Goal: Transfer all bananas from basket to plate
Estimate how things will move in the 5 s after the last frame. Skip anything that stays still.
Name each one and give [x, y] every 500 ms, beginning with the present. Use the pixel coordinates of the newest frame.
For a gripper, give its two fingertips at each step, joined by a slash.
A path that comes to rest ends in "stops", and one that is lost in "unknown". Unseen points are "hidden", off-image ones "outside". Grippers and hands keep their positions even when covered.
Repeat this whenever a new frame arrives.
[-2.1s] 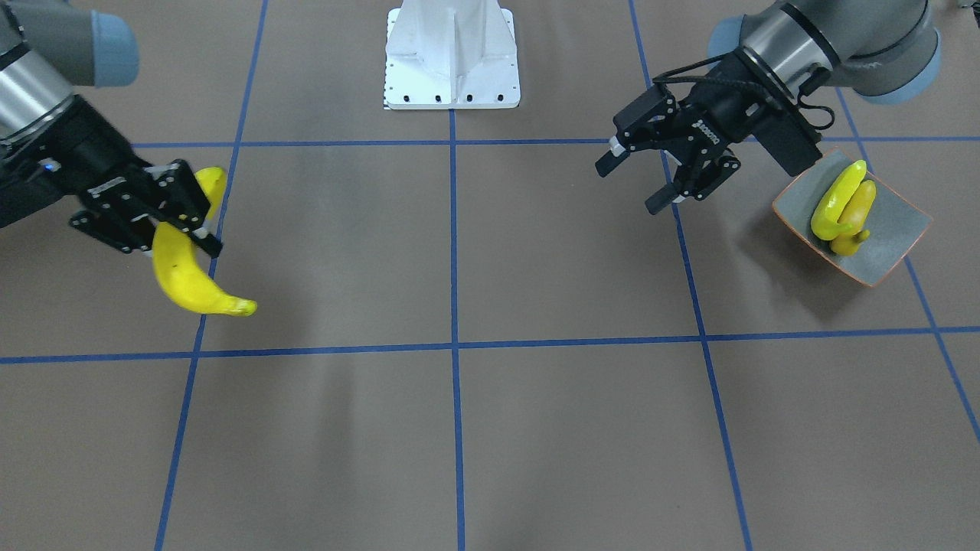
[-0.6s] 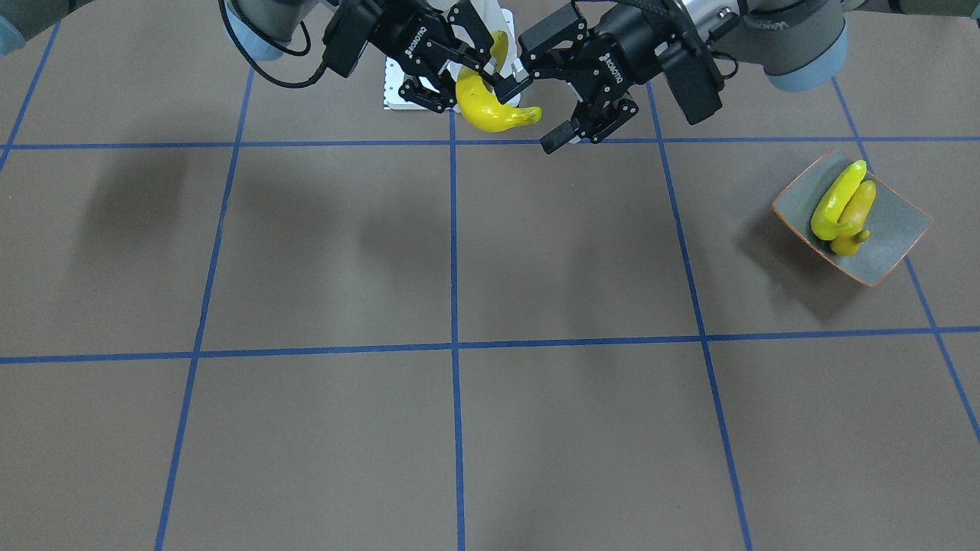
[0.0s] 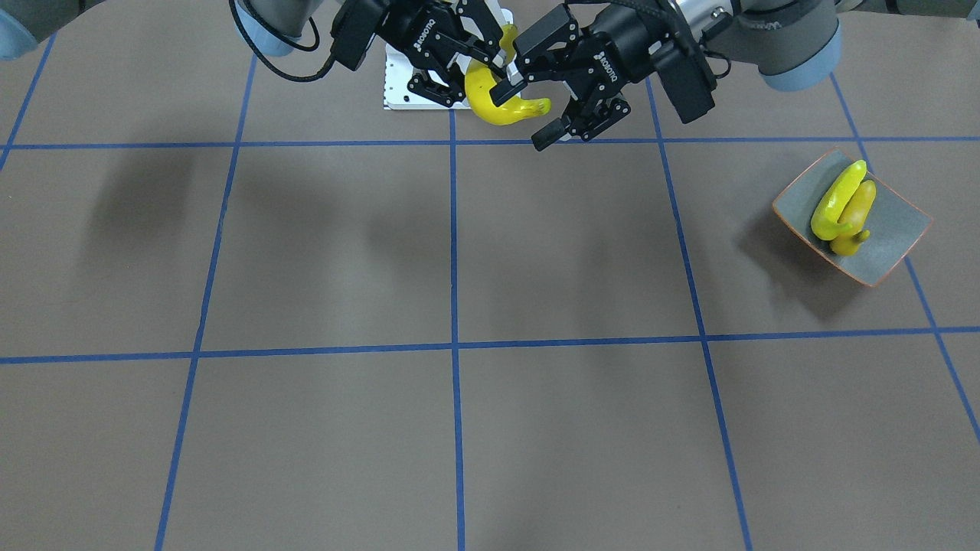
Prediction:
short yellow banana: [495, 92] [500, 97] [505, 101] [508, 101] [510, 100] [557, 116] [620, 136] [694, 152] [781, 162] [807, 173] [817, 184]
robot's left gripper: [532, 142]/[493, 100] [523, 136]/[487, 95] [513, 131]/[481, 95] [505, 127]/[480, 98] [501, 124]/[483, 103] [510, 130]/[492, 110] [581, 163]/[565, 150] [697, 186]/[681, 177] [778, 186]/[759, 177] [816, 207]/[796, 197] [823, 215]/[802, 205]
robot's right gripper: [517, 87]/[497, 111] [521, 94]/[501, 116] [532, 93]/[512, 116] [536, 90]/[516, 113] [539, 68]/[504, 113] [499, 74]/[458, 125] [381, 167]/[335, 200] [235, 227]/[183, 248] [115, 241]/[57, 261] [46, 244]/outside [34, 244]/outside

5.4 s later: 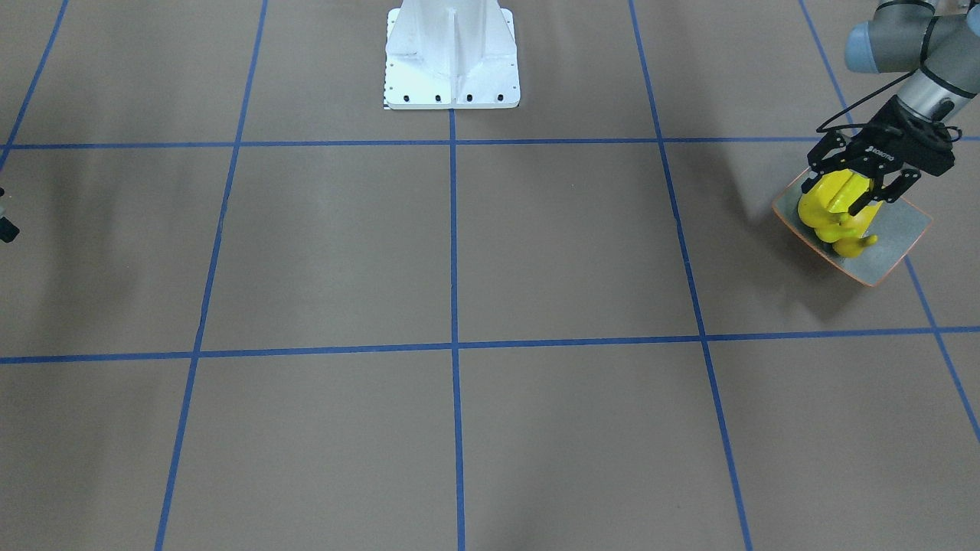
robot's left gripper: [845, 213]/[806, 195] [888, 207]/[841, 178] [892, 208]/[845, 179] stops
robot's right gripper: [11, 240]/outside outside outside outside outside outside outside outside stops

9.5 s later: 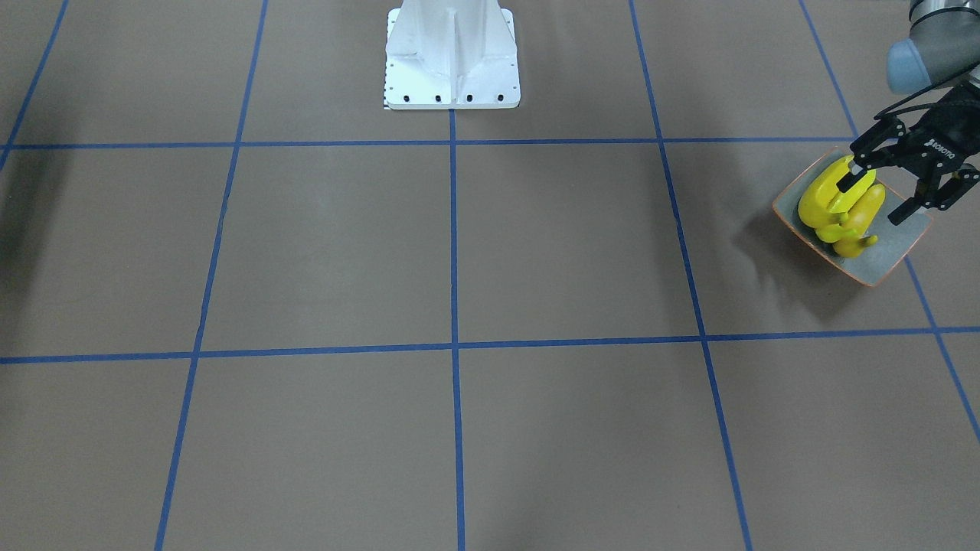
long yellow banana: hidden hidden [32, 302] [90, 286] [202, 284] [313, 282] [391, 264] [448, 240] [487, 212] [499, 189] [498, 184]
robot's left gripper: [889, 221]/[840, 191] [880, 230]/[832, 199] [858, 238]/[813, 206] [799, 243]/[763, 213] [698, 230]/[671, 203] [619, 216]/[598, 191] [577, 203]/[563, 187] [529, 194]/[518, 177] [507, 185]/[505, 168] [507, 188]/[516, 174] [508, 192]/[521, 178]
robot's right gripper: outside outside outside outside [128, 237]/[103, 252] [254, 231]/[230, 245] [332, 207]/[310, 225] [393, 187]/[371, 206] [427, 156]/[406, 176] [431, 127]/[411, 150] [430, 121]/[410, 144]

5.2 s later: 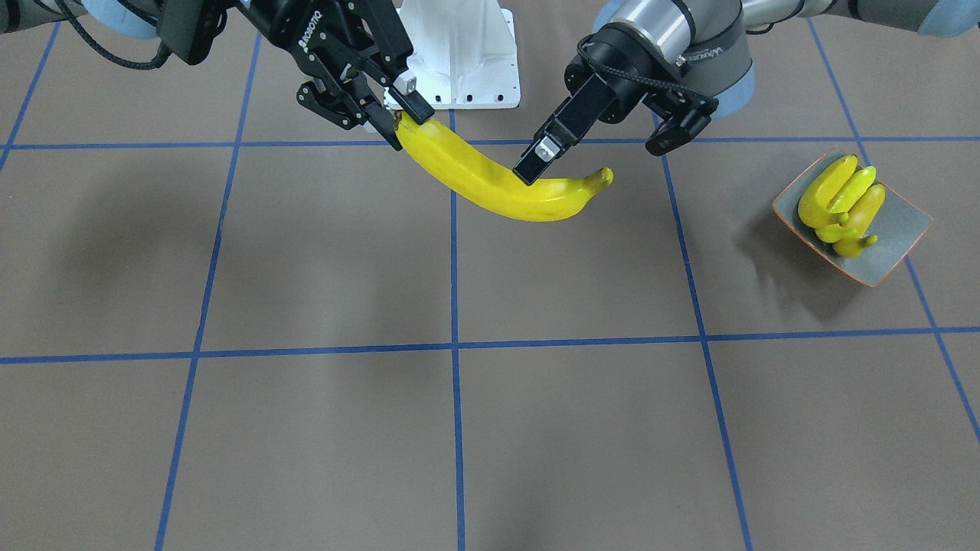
long yellow banana: [498, 182] [503, 175] [506, 168] [532, 163] [588, 159] [644, 155] [709, 154] [767, 155] [799, 163] [824, 170] [826, 175]
robot's left gripper: [507, 192]/[520, 178] [506, 194]/[517, 181] [504, 192]/[509, 185] [514, 196]/[520, 189] [566, 186]/[566, 178] [644, 176]/[638, 167] [703, 168]/[688, 156] [779, 180]/[763, 166] [820, 190]/[803, 175] [828, 197]/[811, 181] [831, 200]/[813, 184]
robot's right gripper: [433, 116]/[413, 139] [438, 106]/[419, 129] [441, 87]/[407, 131] [402, 95]/[355, 151] [279, 178]/[229, 215] [99, 220]/[41, 250] outside outside outside outside outside

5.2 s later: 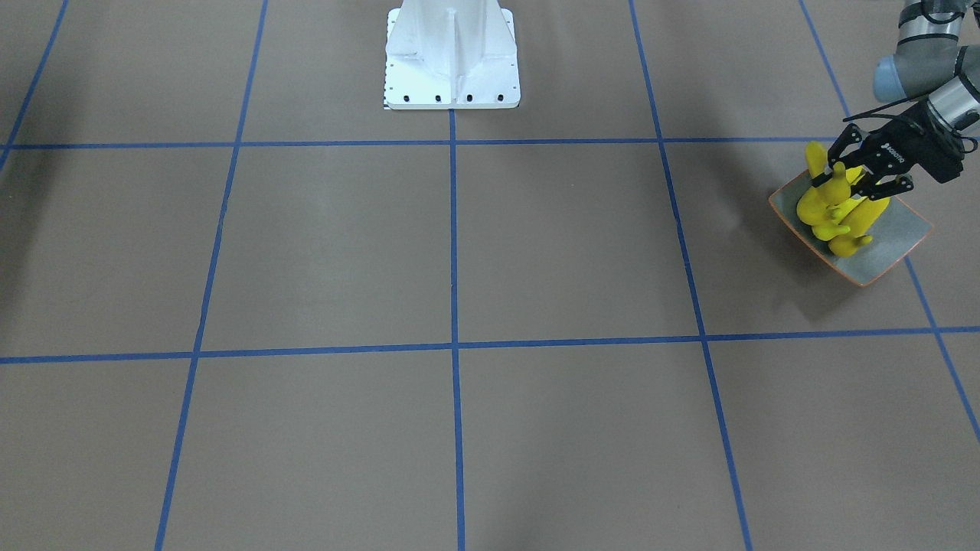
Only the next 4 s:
long yellow banana: [827, 178] [793, 153] [770, 135] [776, 131] stops
robot's left gripper: [832, 202]/[814, 186] [832, 205]/[812, 187] [838, 209]/[810, 183] [840, 210]/[810, 184] [885, 219]/[851, 194] [946, 236]/[904, 217] outside outside outside

